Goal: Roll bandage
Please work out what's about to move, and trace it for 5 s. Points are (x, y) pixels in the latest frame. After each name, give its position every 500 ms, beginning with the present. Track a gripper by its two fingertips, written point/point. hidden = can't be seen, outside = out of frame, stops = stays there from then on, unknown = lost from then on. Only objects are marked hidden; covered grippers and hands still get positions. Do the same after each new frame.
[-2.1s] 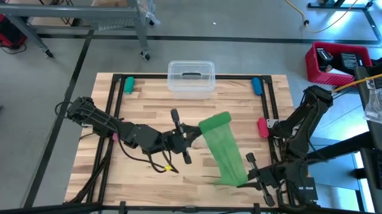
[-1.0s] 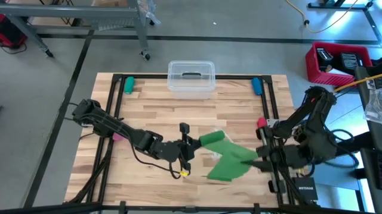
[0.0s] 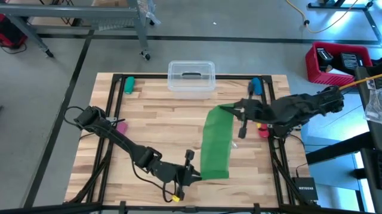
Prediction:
green bandage: (217, 144) (213, 155) (212, 159) (213, 157) (214, 156) (212, 149) (208, 145) (208, 155) (208, 165) (208, 175) (210, 168)
robot's left gripper: (204, 181)/(204, 182) (201, 190)/(200, 191) (202, 176)/(202, 177) (204, 170)/(203, 171) (203, 170)/(203, 170) (201, 167)/(201, 167) (197, 163)/(197, 164) (195, 170)/(195, 171) (192, 188)/(192, 189) (201, 167)/(201, 168) (204, 161)/(204, 161)
robot's right gripper: (221, 104)/(221, 104) (213, 118)/(213, 118) (217, 145)/(217, 137) (220, 153)/(220, 146) (217, 151)/(216, 144) (217, 138)/(217, 129) (216, 135)/(217, 127) (217, 135)/(219, 127) (231, 135)/(232, 126) (225, 158)/(224, 149) (218, 160)/(217, 151)

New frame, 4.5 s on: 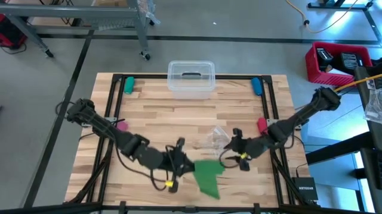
green bandage: (208, 175) (210, 168) (213, 161) (210, 152) (203, 143) (190, 127) (186, 124) (202, 149) (203, 151) (208, 151) (212, 152)
robot's left gripper: (201, 167)/(201, 168) (204, 161)/(204, 161) (205, 160)/(204, 161) (206, 156)/(206, 156) (188, 147)/(188, 147) (170, 126)/(170, 127) (172, 127)/(172, 128) (191, 147)/(191, 148) (194, 147)/(194, 148) (197, 148)/(196, 149) (203, 154)/(203, 155)
robot's right gripper: (225, 158)/(224, 149) (218, 160)/(217, 151) (216, 157)/(215, 147) (212, 154)/(212, 154) (216, 148)/(217, 148) (217, 149)/(217, 149) (216, 151)/(216, 150) (211, 161)/(212, 155) (211, 166)/(211, 153) (223, 166)/(221, 154) (220, 159)/(218, 144)

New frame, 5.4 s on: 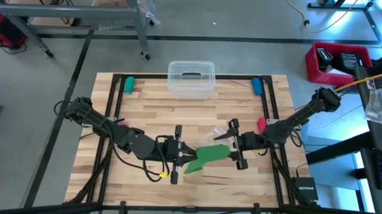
green bandage: (209, 155) (214, 155) (216, 153) (216, 156) (215, 163) (214, 155) (210, 146) (210, 140) (211, 140) (211, 142) (211, 145)
robot's left gripper: (204, 155)/(204, 156) (207, 153)/(207, 154) (207, 167)/(207, 167) (204, 176)/(204, 176) (202, 186)/(202, 186) (200, 172)/(200, 172) (196, 144)/(196, 145) (203, 141)/(203, 141) (200, 148)/(200, 148) (201, 147)/(201, 147) (202, 150)/(202, 150)
robot's right gripper: (217, 153)/(214, 140) (214, 146)/(214, 144) (217, 135)/(217, 134) (222, 126)/(222, 126) (216, 130)/(216, 130) (215, 139)/(215, 130) (220, 136)/(220, 121) (223, 144)/(220, 129) (232, 155)/(230, 142) (226, 157)/(224, 144) (225, 158)/(224, 145)

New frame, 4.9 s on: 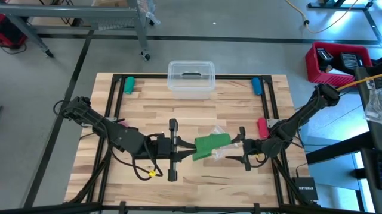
green bandage: (211, 144) (212, 146) (212, 147) (213, 147) (213, 152) (215, 144) (218, 149) (224, 160) (228, 163) (227, 158) (222, 147)
robot's left gripper: (202, 148)/(202, 149) (202, 150)/(202, 151) (203, 152)/(203, 152) (203, 151)/(203, 152) (202, 150)/(202, 151) (200, 124)/(200, 125) (201, 119)/(201, 120) (200, 127)/(200, 128) (198, 141)/(199, 142) (203, 159)/(203, 160) (200, 184)/(200, 185)
robot's right gripper: (225, 157)/(224, 145) (221, 155)/(220, 143) (214, 159)/(212, 147) (205, 164)/(203, 154) (211, 168)/(211, 167) (223, 187)/(223, 187) (230, 200)/(230, 200) (241, 210)/(241, 209) (247, 203)/(247, 203) (237, 159)/(237, 159) (232, 108)/(232, 108)

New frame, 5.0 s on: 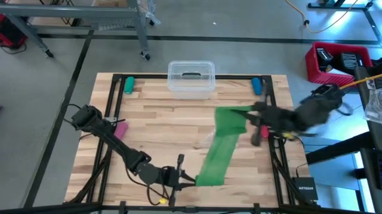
green bandage: (222, 147) (215, 158) (214, 162) (212, 156) (205, 164) (207, 170) (218, 168) (220, 168) (221, 163) (223, 157) (225, 156)
robot's left gripper: (200, 184)/(200, 185) (198, 201)/(198, 202) (201, 191)/(200, 192) (199, 177)/(199, 178) (199, 182)/(199, 182) (202, 186)/(202, 186) (208, 172)/(208, 173) (210, 173)/(210, 173) (211, 166)/(211, 167) (213, 161)/(213, 162) (213, 176)/(213, 177)
robot's right gripper: (232, 108)/(232, 108) (216, 109)/(216, 109) (212, 124)/(212, 124) (214, 135)/(218, 127) (210, 135)/(214, 130) (222, 132)/(222, 125) (230, 126)/(229, 117) (254, 158)/(245, 148) (239, 162)/(235, 148) (232, 160)/(230, 148) (229, 139)/(229, 139)

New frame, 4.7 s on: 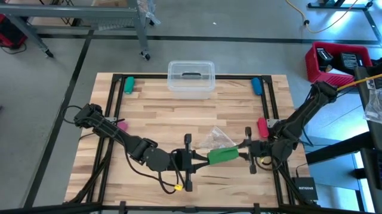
green bandage: (223, 155) (227, 156) (230, 157) (228, 155) (227, 154) (228, 152) (229, 150) (228, 149) (228, 153) (228, 157) (227, 160)
robot's left gripper: (213, 161)/(213, 161) (210, 189)/(210, 190) (218, 158)/(218, 159) (217, 159)/(217, 160) (217, 159)/(217, 160) (218, 157)/(218, 158) (218, 156)/(218, 156) (215, 155)/(215, 156) (206, 133)/(206, 133) (204, 120)/(204, 121) (206, 134)/(206, 134)
robot's right gripper: (229, 153)/(229, 149) (231, 133)/(231, 133) (228, 143)/(229, 141) (234, 153)/(233, 139) (236, 161)/(234, 149) (227, 164)/(225, 150) (220, 157)/(219, 147) (221, 155)/(221, 154) (230, 173)/(230, 173) (240, 195)/(240, 194) (243, 208)/(243, 208)

